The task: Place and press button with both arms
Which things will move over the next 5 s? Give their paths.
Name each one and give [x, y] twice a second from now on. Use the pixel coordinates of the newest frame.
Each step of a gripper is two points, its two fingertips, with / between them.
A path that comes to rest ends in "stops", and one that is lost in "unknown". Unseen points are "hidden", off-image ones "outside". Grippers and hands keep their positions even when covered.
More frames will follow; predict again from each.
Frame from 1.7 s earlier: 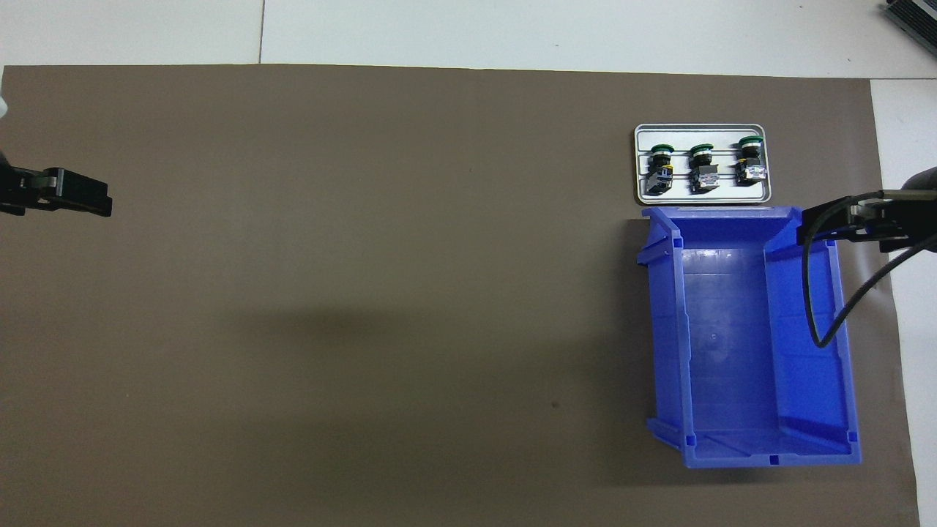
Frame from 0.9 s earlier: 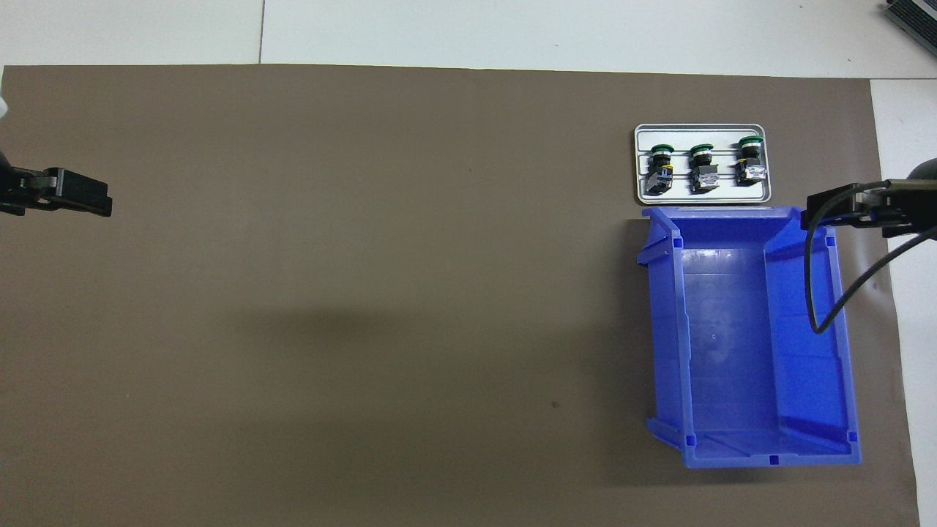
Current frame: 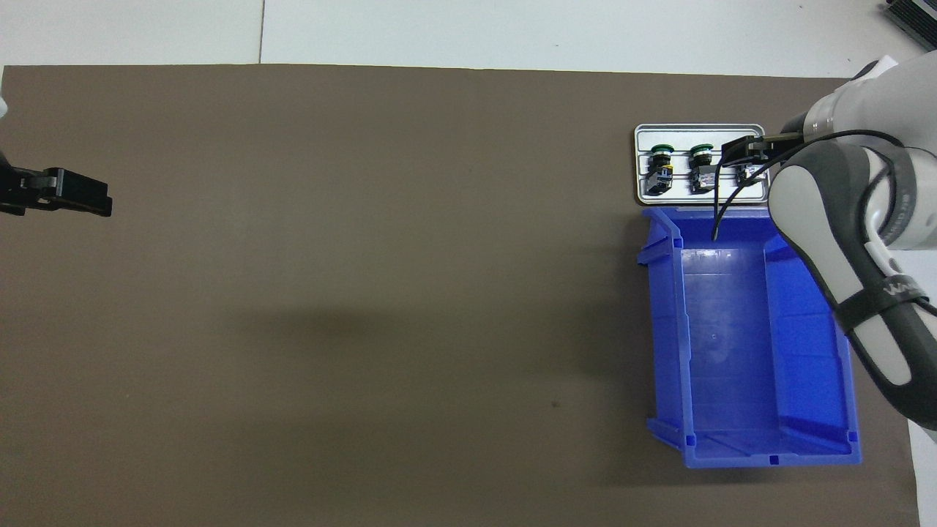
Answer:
green-capped push button: [703, 168] [703, 168] [703, 168] [704, 166] [715, 149] [666, 143] hidden hidden hidden hidden hidden
robot's right gripper: [780, 159]/[725, 160] [747, 161]/[700, 164] [730, 165]/[686, 168] [719, 172]/[692, 174] [733, 151]/[710, 150] [675, 164]/[652, 154] [568, 205]/[554, 184] [487, 241]/[481, 215] [420, 269]/[421, 245] [388, 284]/[390, 261] [392, 296]/[394, 271]

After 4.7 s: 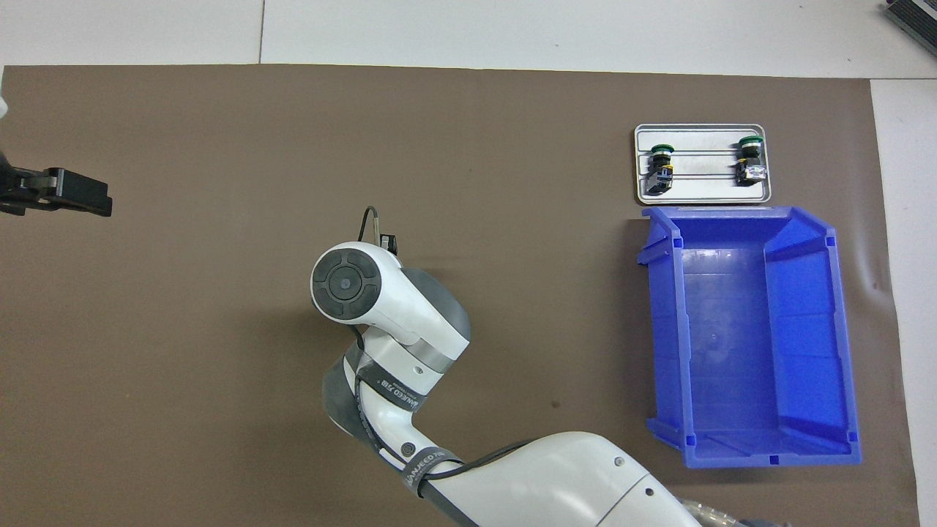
robot's left gripper: [100, 205]/[18, 205] [100, 205]/[18, 205] [100, 205]/[18, 205] [110, 206]/[28, 204] [164, 216]/[85, 207] [208, 238]/[136, 213] [242, 274]/[206, 217] [294, 330]/[285, 265] [355, 328]/[349, 272] [388, 317]/[378, 264] [404, 309]/[392, 261]
robot's right gripper: [389, 291]/[391, 268] [391, 297]/[394, 262] [417, 279]/[416, 224] [499, 256]/[486, 196] [596, 236]/[565, 177] [740, 256]/[677, 219] [824, 243]/[750, 229] [839, 249]/[762, 240] stops

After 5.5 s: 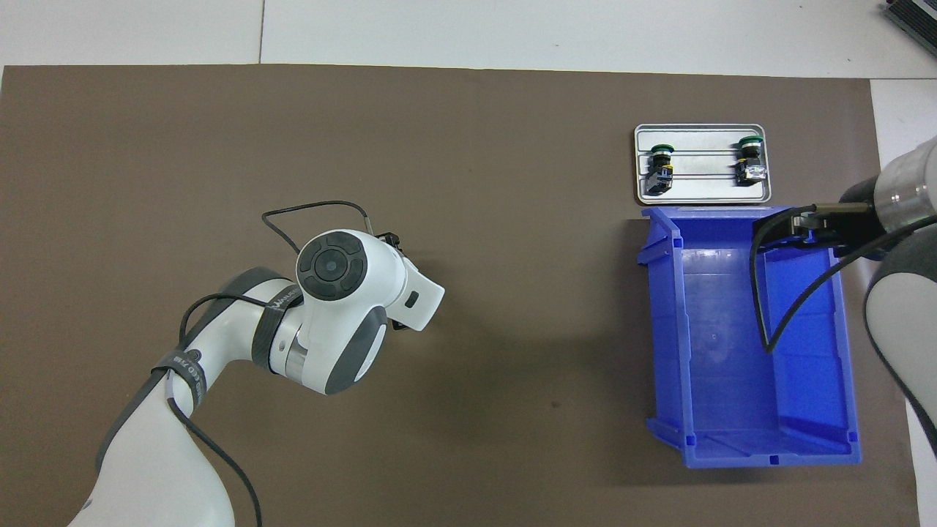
robot's left gripper: [413, 305]/[402, 258] [414, 303]/[403, 258] [412, 309]/[402, 264] [411, 308]/[403, 268] [412, 305]/[404, 265] [418, 303]/[410, 263] [418, 295]/[413, 270] [414, 286]/[409, 265] [403, 259]/[396, 238] [394, 244]/[387, 224] [391, 251]/[385, 230]

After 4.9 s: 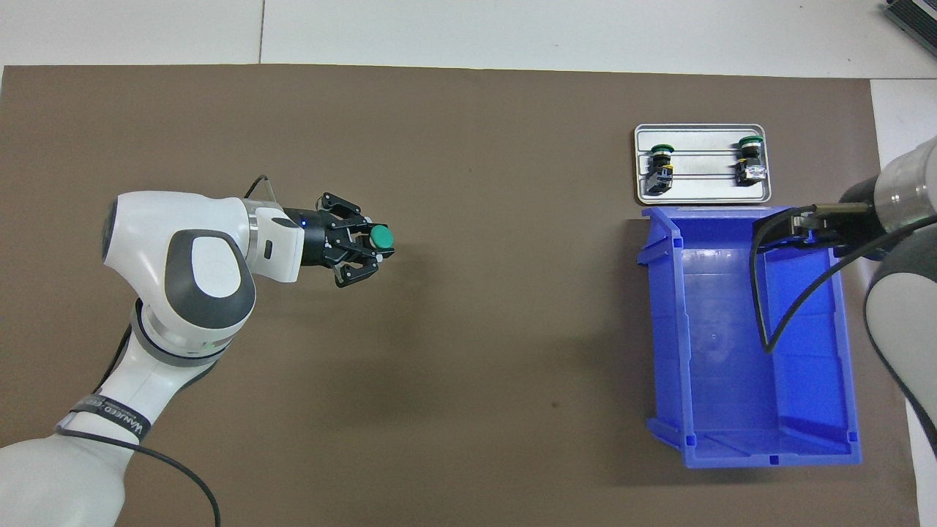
green-capped push button: [379, 240] [388, 258] [397, 264] [398, 267] [404, 281] [400, 285] stops
robot's left gripper: [390, 248]/[383, 227] [400, 264]/[392, 242] [410, 269]/[402, 247] [411, 270]/[401, 250] [416, 287]/[408, 266] [412, 290]/[404, 269] [412, 293]/[404, 272] [410, 307]/[397, 272] [407, 314]/[390, 268] [405, 315]/[387, 269] [399, 317]/[381, 270]

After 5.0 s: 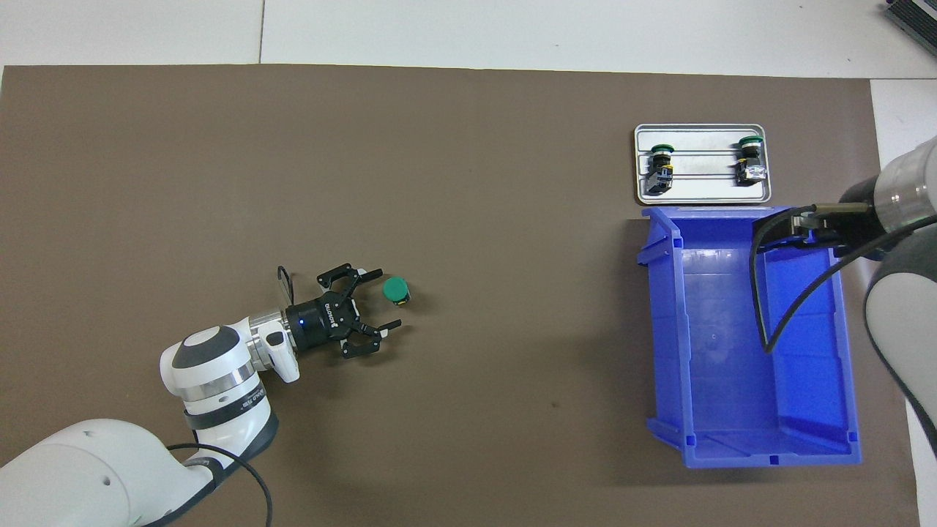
robot's left gripper: [398, 317]/[380, 270] [371, 310]/[356, 263] [358, 276]/[347, 229] [337, 249]/[325, 205] [270, 253]/[247, 215] [178, 242]/[119, 222] [115, 298]/[51, 287] [116, 296]/[72, 291] [107, 297]/[106, 297] [120, 287]/[119, 287] [165, 274]/[164, 274]

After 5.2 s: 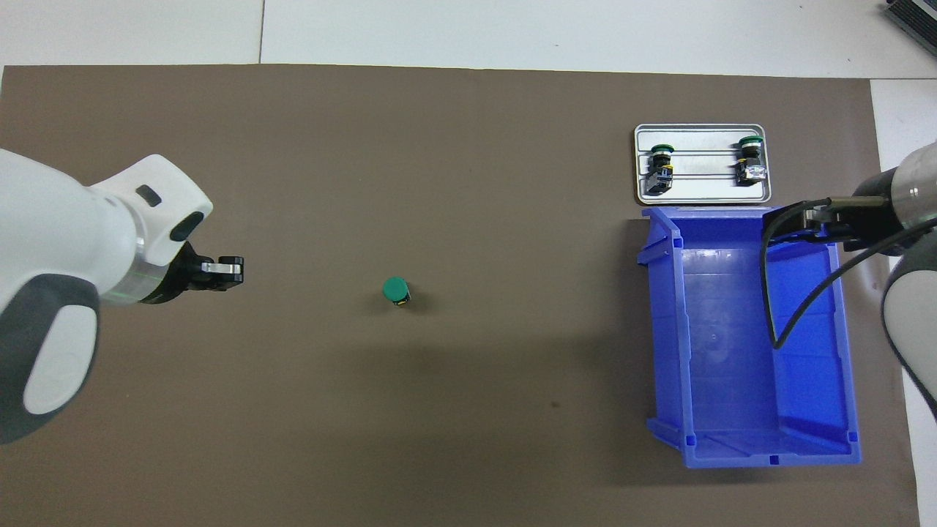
robot's left gripper: [219, 280]/[218, 280] [339, 275]/[338, 275] [380, 264]/[379, 264] [393, 277]/[393, 277] [396, 289]/[395, 289] [397, 289]/[396, 289] [393, 287]/[392, 287] [394, 285]/[393, 286] stops

